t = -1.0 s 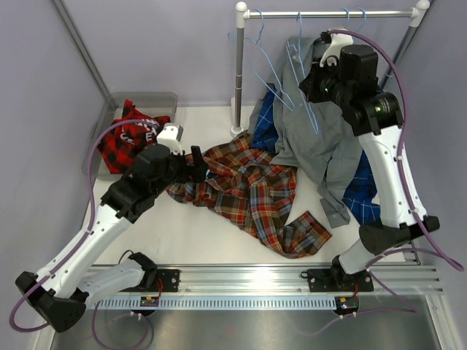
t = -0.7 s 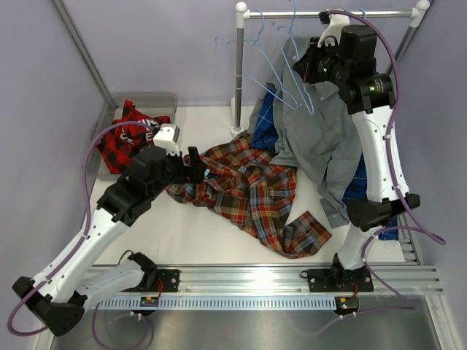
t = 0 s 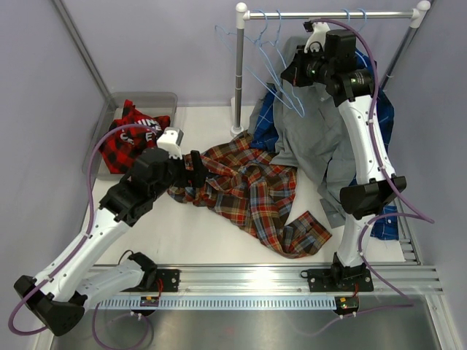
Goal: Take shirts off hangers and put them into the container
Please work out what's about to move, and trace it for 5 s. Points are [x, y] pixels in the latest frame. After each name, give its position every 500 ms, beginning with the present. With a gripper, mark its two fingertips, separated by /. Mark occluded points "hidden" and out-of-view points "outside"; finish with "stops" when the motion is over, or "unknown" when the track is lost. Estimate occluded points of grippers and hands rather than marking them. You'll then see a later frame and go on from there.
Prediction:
brown and red plaid shirt: [248, 194] [248, 194] [248, 194] [247, 194] [246, 194] [193, 143] [111, 86] [108, 85] [121, 105] [134, 124] [142, 136]
robot's left gripper: [182, 167]/[208, 170] [188, 171]/[213, 175] [206, 189]/[231, 191] [214, 195]/[236, 195] [223, 192]/[224, 192] [155, 99]/[156, 98] [86, 37]/[87, 36] [42, 16]/[43, 16] [87, 50]/[88, 49] [118, 90]/[119, 90] [138, 132]/[139, 132]
robot's right gripper: [283, 76]/[283, 76] [275, 86]/[298, 82] [309, 116]/[338, 110] [304, 157]/[330, 151] [306, 159]/[332, 153] [308, 160]/[334, 153] [307, 164]/[333, 157] [303, 167]/[326, 160] [301, 168]/[324, 161] [299, 170]/[322, 164] [299, 170]/[323, 165]

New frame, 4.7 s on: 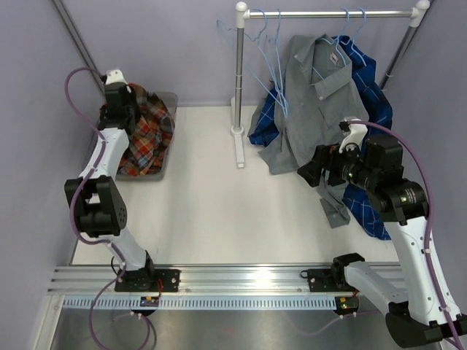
brown and red plaid shirt: [140, 132] [143, 139] [141, 139] [137, 138] [135, 137] [131, 138] stops
robot's left gripper: [131, 108]/[132, 108] [140, 135]/[140, 135] [127, 134]/[144, 125] [146, 110]/[167, 104] [161, 134]/[170, 132] [149, 131]/[149, 131] [154, 145]/[155, 145] [134, 127]/[158, 119] [88, 139]/[121, 130] [92, 199]/[125, 192] [101, 210]/[132, 202]
robot's right gripper: [299, 170]/[322, 165] [300, 170]/[324, 166] [301, 166]/[325, 162] [300, 167]/[324, 162] [302, 168]/[325, 164] [301, 167]/[325, 164] [299, 166]/[323, 163] [304, 159]/[328, 155] [336, 166]/[366, 162] [357, 185]/[389, 182] [363, 190]/[396, 187]

